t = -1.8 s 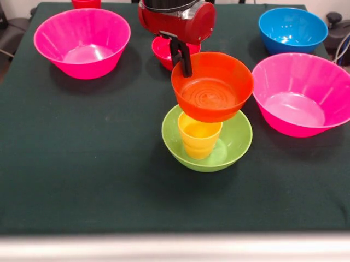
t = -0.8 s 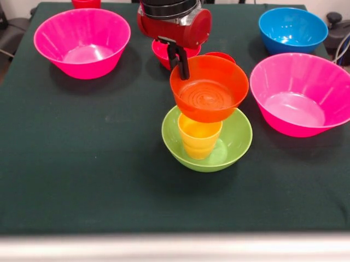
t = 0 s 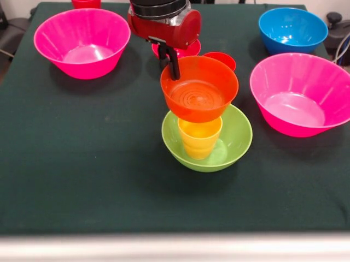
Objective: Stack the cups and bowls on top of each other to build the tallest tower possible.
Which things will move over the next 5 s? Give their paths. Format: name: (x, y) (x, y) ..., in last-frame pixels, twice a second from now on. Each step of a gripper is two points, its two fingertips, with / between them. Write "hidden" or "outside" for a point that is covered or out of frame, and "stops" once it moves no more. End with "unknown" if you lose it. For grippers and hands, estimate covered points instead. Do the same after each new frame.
orange bowl: (199, 88) (199, 94) (197, 103) (199, 110) (217, 110) (219, 106) (217, 104) (215, 103) (214, 102) stops
gripper: (173, 79)/(173, 79) (170, 85)/(170, 85) (163, 96)/(163, 96) (171, 101)/(171, 101) (188, 100)/(188, 100) (187, 96)/(187, 96) (186, 94)/(186, 94) (185, 94)/(185, 94) (183, 92)/(183, 92) stops

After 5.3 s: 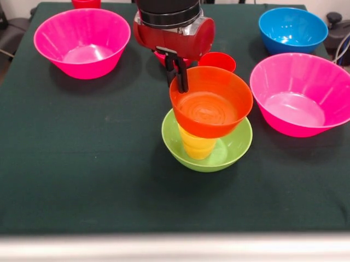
orange bowl: (211, 102) (205, 100) (187, 120) (153, 169) (138, 197) stops
gripper: (180, 92)/(180, 92) (176, 90)/(176, 90) (178, 91)/(167, 87) (181, 93)/(160, 86) (179, 93)/(158, 86) (176, 96)/(155, 88) (143, 125)/(122, 115) (100, 160)/(82, 147) (83, 191)/(68, 177) (97, 192)/(82, 179) (95, 183)/(79, 170)

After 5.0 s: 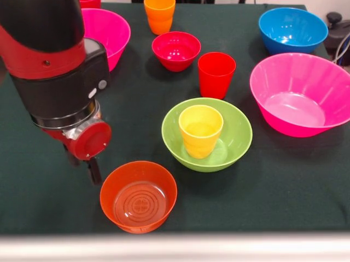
orange bowl: (138, 197) (138, 197) (138, 197) (138, 197) (140, 195) (138, 195) (134, 197) (140, 201) (139, 199) (124, 172) (93, 138)
gripper: (96, 183)/(80, 169) (91, 187)/(75, 174) (99, 189)/(83, 175) (114, 191)/(98, 178) (130, 195)/(113, 182) (122, 199)/(105, 186) (124, 195)/(118, 191) (118, 196)/(118, 196) (115, 194)/(115, 194) (104, 163)/(104, 163) (65, 127)/(65, 127)

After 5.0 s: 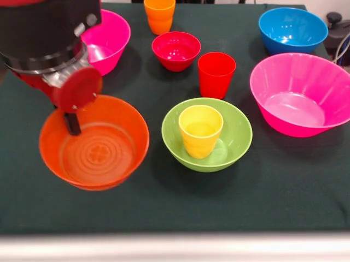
orange bowl: (94, 142) (87, 110) (109, 103) (151, 96) (184, 94) (197, 97) (195, 100) (198, 101) (200, 101) (203, 97) (207, 92)
gripper: (72, 133)/(72, 133) (66, 103)/(66, 103) (86, 101)/(86, 101) (127, 94)/(127, 94) (160, 92)/(160, 92) (169, 95)/(169, 95) (166, 99)/(166, 99) (170, 101)/(170, 101) (173, 101)/(173, 101) (177, 96)/(177, 96) (181, 92)/(181, 92)

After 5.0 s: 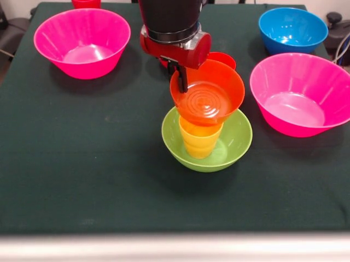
orange bowl: (207, 92) (207, 97) (210, 103) (218, 110) (218, 110) (220, 110) (218, 110) (208, 109) (196, 107) (208, 105) (214, 104)
yellow cup: (201, 131) (201, 131) (201, 131) (200, 131) (200, 131) (200, 131) (200, 131) (198, 131) (193, 130) stops
gripper: (181, 92)/(181, 92) (180, 97)/(180, 97) (184, 101)/(183, 101) (202, 104)/(181, 97) (202, 104)/(182, 97) (192, 100)/(192, 100) (191, 100)/(191, 100) (181, 99)/(181, 99) (167, 98)/(167, 98) (178, 96)/(178, 96) (188, 95)/(188, 95)

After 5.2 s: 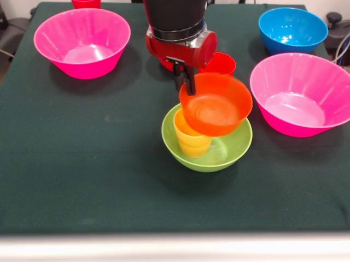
orange bowl: (215, 104) (225, 101) (224, 99) (221, 100) (216, 106) (212, 108) (183, 104) (142, 98) (149, 93) (177, 88) (187, 90)
gripper: (189, 94)/(187, 94) (198, 96)/(178, 90) (198, 96)/(178, 90) (187, 93)/(187, 93) (188, 93)/(188, 93) (187, 93)/(187, 93) (156, 86)/(156, 86) (113, 78)/(113, 78) (130, 74)/(130, 74) (157, 71)/(157, 71) (166, 79)/(166, 79)

